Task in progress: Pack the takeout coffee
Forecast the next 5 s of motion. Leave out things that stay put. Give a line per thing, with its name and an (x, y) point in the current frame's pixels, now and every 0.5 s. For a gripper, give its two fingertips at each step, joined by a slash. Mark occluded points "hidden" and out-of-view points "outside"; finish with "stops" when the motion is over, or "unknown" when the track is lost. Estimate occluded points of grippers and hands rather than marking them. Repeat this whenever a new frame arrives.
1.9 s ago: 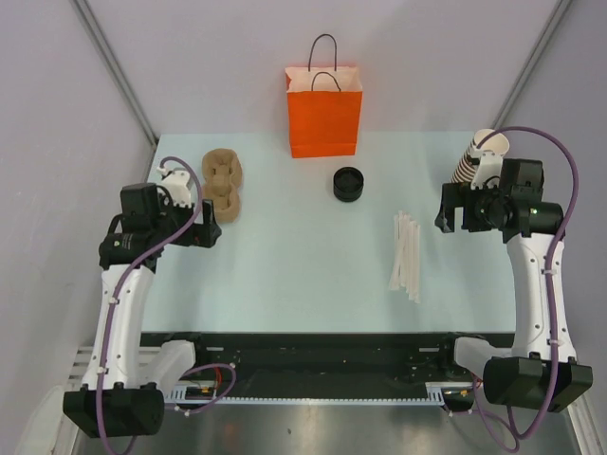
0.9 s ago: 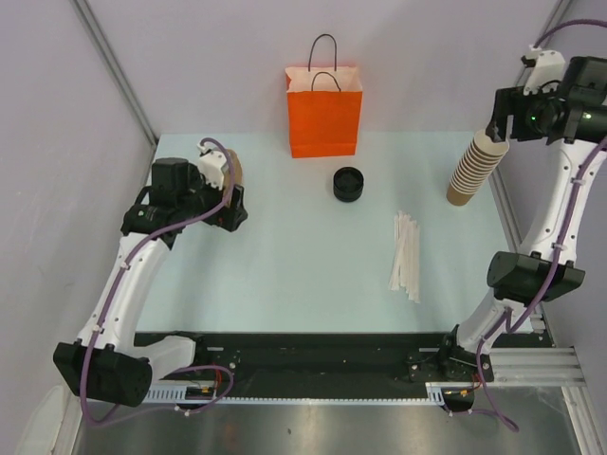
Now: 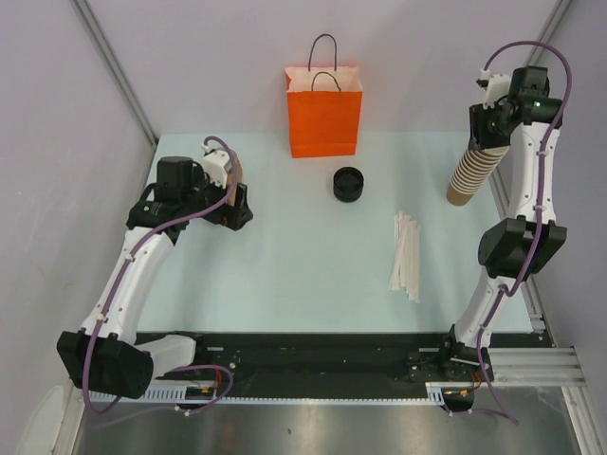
brown paper cup: (487, 149) (488, 149) (493, 150) (495, 145) (497, 140) (502, 112) (371, 166) hidden hidden hidden (312, 258)
robot's left gripper: (224, 203)/(252, 215) (225, 203)/(253, 215) (225, 203)/(253, 215) (225, 203)/(253, 215) (226, 203)/(253, 215) (226, 202)/(253, 214) (216, 198)/(244, 204) (194, 192)/(223, 192) (196, 192)/(224, 191) (197, 193)/(225, 192) (202, 193)/(230, 193)
robot's right gripper: (471, 148)/(484, 146) (473, 146)/(480, 145) (480, 146)/(483, 145) (483, 144)/(483, 144) (490, 134)/(490, 134) (497, 107)/(497, 107) (369, 143)/(369, 143) (300, 251)/(300, 251) (303, 265)/(303, 265) (305, 271)/(307, 265) (300, 209)/(315, 188)

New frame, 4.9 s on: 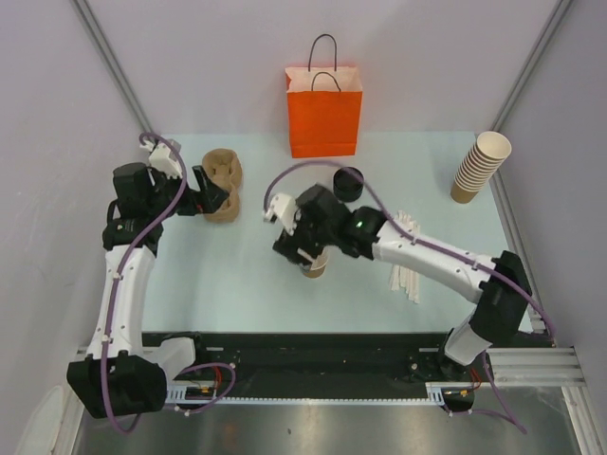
black cup lid: (348, 179) (348, 179) (348, 179) (348, 179) (348, 179) (348, 179) (348, 179) (348, 177) (348, 173) (346, 165) (329, 201)
robot's left gripper: (200, 193)/(228, 192) (207, 184)/(235, 186) (209, 181)/(237, 183) (209, 180)/(237, 182) (210, 180)/(238, 182) (210, 180)/(238, 181) (211, 180)/(238, 181) (213, 181)/(240, 182) (214, 181)/(241, 182) (254, 164)/(279, 170) (283, 175)/(289, 216)
robot's right gripper: (291, 258)/(303, 232) (358, 156)/(375, 151) (357, 169)/(369, 166) (356, 172)/(366, 169) (357, 176)/(363, 175) (356, 176)/(362, 174) (356, 175)/(362, 174) (358, 174)/(360, 173) (362, 170)/(362, 170) (359, 161)/(359, 161) (333, 203)/(333, 203)

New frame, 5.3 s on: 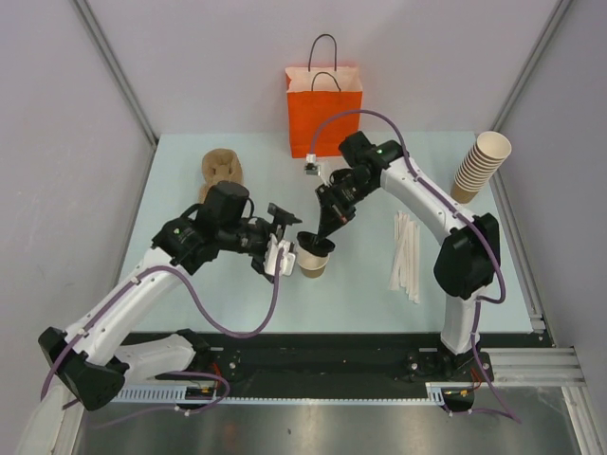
robot's left gripper: (301, 222)/(292, 259) (310, 239)/(304, 265) (312, 247)/(312, 255) (313, 247)/(314, 250) (310, 240)/(312, 241) (309, 241)/(310, 242) (309, 241)/(310, 241) (308, 241)/(310, 243) (268, 239)/(276, 240) (267, 253)/(276, 252) (266, 247)/(275, 246)
robot's right gripper: (319, 238)/(319, 238) (313, 253)/(313, 253) (336, 214)/(343, 208) (361, 189)/(373, 175) (328, 210)/(333, 199) (317, 222)/(321, 212) (320, 227)/(323, 219) (321, 222)/(321, 222) (318, 233)/(318, 233) (319, 237)/(319, 237) (318, 239)/(318, 239)

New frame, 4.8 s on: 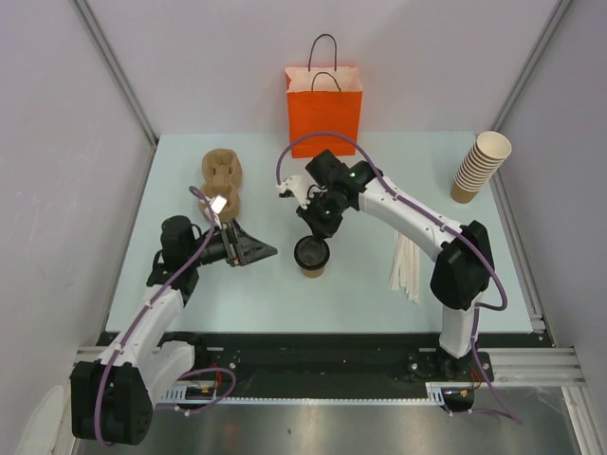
robot's left gripper: (267, 250)/(276, 249) (266, 247)/(275, 246) (266, 247)/(275, 246) (266, 247)/(275, 246) (266, 247)/(275, 246) (275, 250)/(279, 250) (307, 254)/(307, 254) (313, 254)/(313, 254) (314, 255)/(314, 255) (313, 257)/(313, 257) (313, 260)/(313, 260)
robot's right gripper: (317, 238)/(317, 238) (320, 238)/(320, 238) (320, 239)/(320, 239) (322, 237)/(322, 237) (318, 241)/(322, 235) (326, 224)/(335, 215) (314, 243)/(314, 243) (314, 250)/(314, 250) (314, 251)/(314, 251) (315, 253)/(315, 253) (313, 257)/(313, 257)

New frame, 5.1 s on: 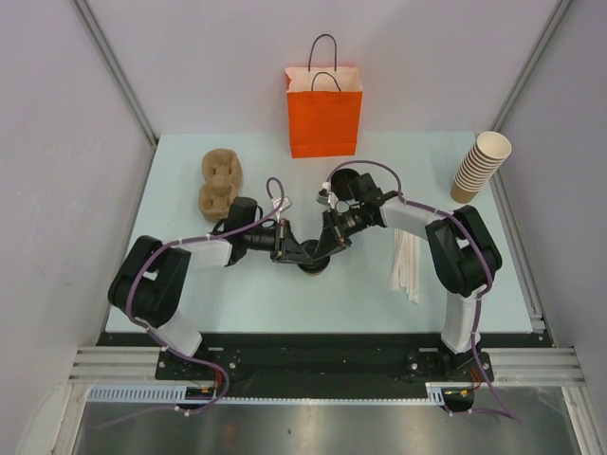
robot's left gripper: (313, 261)/(313, 261) (311, 243)/(311, 243) (313, 237)/(313, 237) (315, 241)/(315, 241) (315, 241)/(315, 241) (300, 217)/(310, 218) (290, 231)/(310, 252) (306, 239)/(325, 263) (305, 239)/(325, 262) stops
robot's right gripper: (313, 258)/(313, 258) (317, 246)/(317, 246) (311, 253)/(311, 253) (311, 258)/(311, 258) (311, 256)/(312, 256) (320, 224)/(325, 224) (333, 232)/(348, 230) (338, 230)/(357, 227) stops

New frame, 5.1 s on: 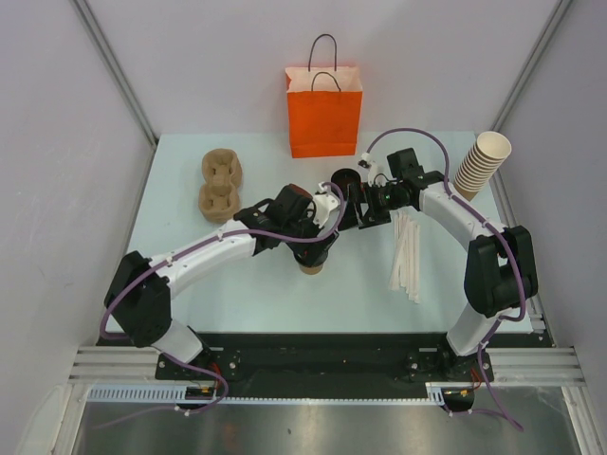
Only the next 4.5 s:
brown paper cup: (310, 256) (310, 256) (311, 257) (283, 232) (263, 201) (266, 204) stops
black cup lid: (310, 251) (310, 251) (311, 252) (283, 227) (262, 197) stops
robot's left gripper: (303, 235)/(324, 257) (303, 238)/(324, 259) (305, 242)/(322, 259) (279, 221)/(295, 236) (257, 189)/(272, 202) (260, 190)/(274, 204) (255, 177)/(275, 196) (245, 127)/(268, 146) (231, 94)/(256, 111) (284, 71)/(300, 101)
robot's right gripper: (339, 228)/(358, 226) (339, 228)/(358, 227) (339, 228)/(358, 226) (339, 227)/(358, 226) (339, 227)/(358, 226) (340, 227)/(358, 226) (340, 226)/(359, 225) (354, 211)/(372, 212) (366, 197)/(386, 197) (381, 189)/(402, 192)

